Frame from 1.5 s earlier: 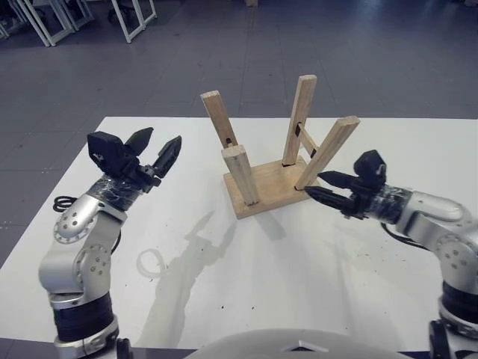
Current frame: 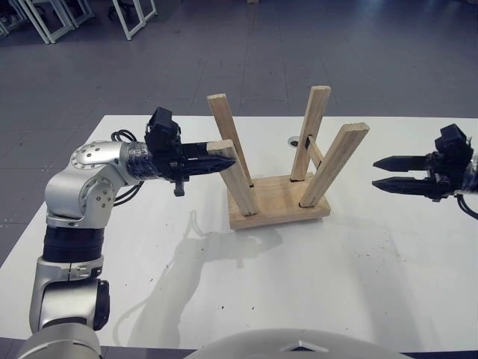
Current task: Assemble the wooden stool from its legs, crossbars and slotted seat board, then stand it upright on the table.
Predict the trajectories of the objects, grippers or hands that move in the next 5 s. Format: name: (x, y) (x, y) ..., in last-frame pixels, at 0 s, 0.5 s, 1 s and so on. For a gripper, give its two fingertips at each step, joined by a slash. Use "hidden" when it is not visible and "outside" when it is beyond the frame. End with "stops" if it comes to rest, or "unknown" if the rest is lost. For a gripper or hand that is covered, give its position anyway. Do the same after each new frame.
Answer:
wooden stool: (280, 172) (279, 202) (279, 231) (278, 225) (282, 221) (282, 221) (282, 221) (279, 218) (275, 199) (271, 175) (280, 157)
left gripper: (235, 161)/(223, 145) (228, 166)/(215, 151) (221, 171)/(208, 157) (223, 145)/(218, 138) (201, 156)/(198, 147) (202, 241)/(196, 214) (227, 252)/(223, 223) (228, 244)/(220, 223) (225, 197)/(216, 191) (223, 141)/(212, 151) (203, 93)/(200, 115)
right gripper: (372, 182)/(373, 165) (363, 180)/(365, 170) (355, 178)/(357, 175) (333, 161)/(325, 168) (361, 182)/(361, 182) (373, 278)/(374, 255) (327, 278)/(334, 249) (325, 260)/(335, 237) (323, 212)/(331, 204) (317, 157)/(322, 166) (329, 117)/(331, 140)

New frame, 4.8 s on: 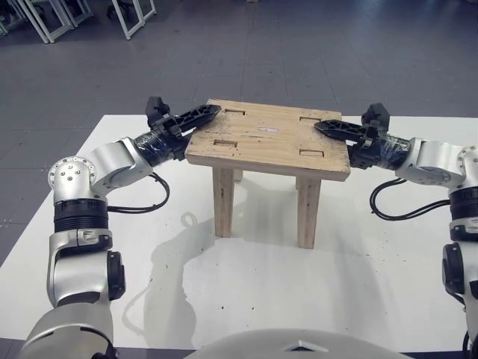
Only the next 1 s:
wooden stool: (268, 161) (297, 150) (297, 150)
left gripper: (222, 108)/(211, 127) (174, 70)/(184, 96) (186, 125)/(149, 126)
right gripper: (314, 125)/(317, 144) (352, 106)/(351, 135) (359, 152)/(393, 147)

